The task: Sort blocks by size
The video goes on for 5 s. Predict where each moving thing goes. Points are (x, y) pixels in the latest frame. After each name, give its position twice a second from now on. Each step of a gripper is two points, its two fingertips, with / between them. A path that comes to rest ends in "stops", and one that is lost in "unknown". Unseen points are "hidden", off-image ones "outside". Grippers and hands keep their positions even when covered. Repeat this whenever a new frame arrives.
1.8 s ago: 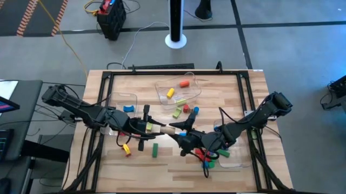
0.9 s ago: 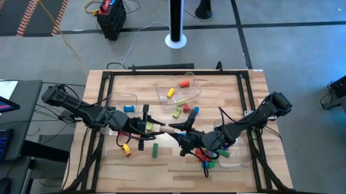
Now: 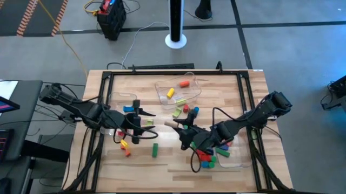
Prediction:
natural wood cylinder: (171, 124) (175, 108) hidden (183, 85) (183, 86) (181, 88) stops
robot's left gripper: (156, 116)/(155, 125) (151, 123)/(151, 132) (153, 127)/(152, 135) (154, 127)/(153, 135) (156, 129)/(155, 137) (158, 131)/(157, 139) (158, 131)/(157, 139) (158, 131)/(157, 139) (157, 130)/(156, 138) (156, 129)/(156, 137) (152, 123)/(151, 131)
robot's right gripper: (172, 126)/(174, 119) (175, 110)/(177, 104) (178, 93)/(180, 87) (183, 86)/(185, 81) (185, 89)/(187, 84) (182, 93)/(184, 88) (182, 95)/(184, 90) (182, 96)/(184, 90) (180, 95)/(182, 89) (183, 103)/(184, 95) (193, 116)/(194, 108)

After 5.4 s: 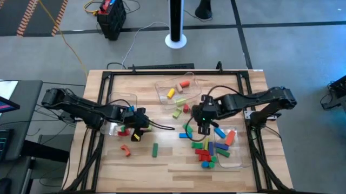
lime green arch block: (149, 126) hidden hidden hidden (165, 122) (169, 118) (167, 115) (165, 111) (163, 108) stops
robot's left gripper: (149, 125)/(148, 132) (150, 127)/(149, 133) (152, 127)/(151, 130) (154, 128)/(154, 129) (164, 125)/(164, 126) (167, 122)/(167, 123) (165, 119)/(164, 120) (161, 115)/(160, 117) (159, 111)/(159, 113) stops
robot's right gripper: (196, 122)/(197, 113) (197, 126)/(198, 117) (197, 128)/(198, 119) (198, 127)/(199, 117) (195, 129)/(196, 120) (186, 126)/(188, 119) (178, 124)/(180, 116) (173, 119)/(176, 112) (166, 117)/(169, 110) (163, 115)/(166, 109) (165, 114)/(169, 110)

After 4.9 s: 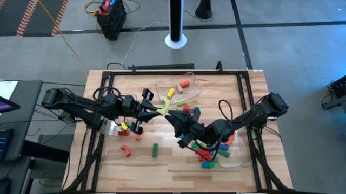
lime green arch block: (164, 107) (165, 107) (165, 107) (165, 108) (164, 109) (165, 109) (166, 111) (167, 113) (169, 114) (171, 116) (174, 119)
robot's left gripper: (161, 111)/(160, 113) (161, 111)/(160, 113) (162, 111)/(161, 113) (162, 112)/(162, 114) (163, 113)/(163, 115) (164, 113)/(163, 115) (164, 114)/(163, 116) (166, 118)/(166, 119) (168, 119)/(168, 121) (167, 117)/(165, 122) (145, 122)/(141, 129)
robot's right gripper: (165, 115)/(169, 110) (165, 114)/(169, 109) (165, 110)/(168, 105) (165, 109)/(167, 105) (166, 110)/(168, 108) (167, 111)/(168, 108) (167, 111)/(169, 108) (166, 115)/(167, 112) (167, 115)/(167, 113) (169, 116)/(169, 115) (173, 121)/(173, 119)

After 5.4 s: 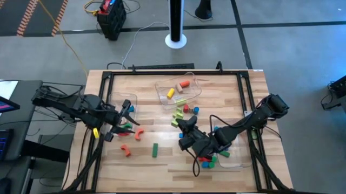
lime green arch block: (176, 121) (169, 121) (160, 118) (147, 113) (143, 115) (141, 120) (141, 121) (141, 121) (141, 120) (138, 118) (131, 113)
robot's left gripper: (140, 126)/(136, 132) (141, 127)/(138, 133) (136, 130)/(134, 136) (132, 134)/(129, 140) (132, 125)/(131, 131) (136, 118)/(136, 124) (143, 117)/(144, 125) (142, 115)/(143, 125) (142, 117)/(143, 123) (141, 115)/(142, 120) (133, 109)/(134, 114)
robot's right gripper: (176, 121)/(176, 119) (171, 122)/(171, 120) (160, 119)/(160, 116) (147, 115)/(147, 112) (143, 117)/(143, 114) (142, 122)/(141, 119) (141, 124)/(140, 121) (141, 125)/(141, 121) (141, 124)/(140, 121) (141, 123)/(140, 119) (149, 121)/(149, 111)

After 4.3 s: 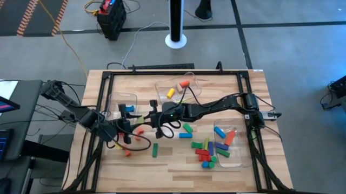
lime green arch block: (141, 120) (134, 115) hidden hidden hidden hidden hidden hidden hidden (116, 128) (116, 128)
robot's left gripper: (142, 116)/(143, 121) (137, 111)/(138, 116) (127, 109)/(128, 114) (121, 112)/(123, 117) (121, 111)/(123, 118) (132, 117)/(133, 126) (142, 127)/(140, 137) (152, 136)/(148, 144) (157, 144)/(151, 151) (159, 148)/(152, 153) (158, 148)/(153, 151)
robot's right gripper: (141, 124)/(140, 121) (145, 122)/(144, 114) (155, 123)/(154, 113) (163, 130)/(161, 121) (170, 138)/(168, 129) (177, 141)/(174, 132) (181, 145)/(178, 136) (184, 148)/(181, 138) (190, 155)/(188, 144) (195, 157)/(194, 146) (196, 159)/(195, 148)

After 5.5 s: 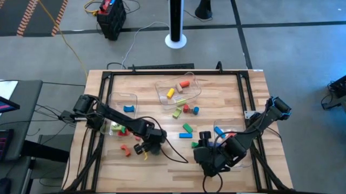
dark green rectangular block: (155, 150) (155, 149) (157, 146) (158, 142) (158, 143) (159, 144) (161, 144) (161, 144) stops
robot's left gripper: (156, 147)/(152, 149) (156, 146)/(152, 149) (157, 144)/(154, 146) (159, 138)/(156, 141) (160, 141)/(157, 144) (161, 142)/(158, 145) (163, 143)/(160, 146) (164, 143)/(160, 146) stops
robot's right gripper: (196, 158)/(195, 147) (196, 158)/(195, 147) (196, 156)/(195, 146) (193, 152)/(192, 142) (178, 149)/(177, 139) (168, 149)/(165, 139) (167, 153)/(163, 143) (164, 152)/(161, 144) (163, 149)/(161, 144) (164, 150)/(162, 146) (166, 152)/(164, 148)

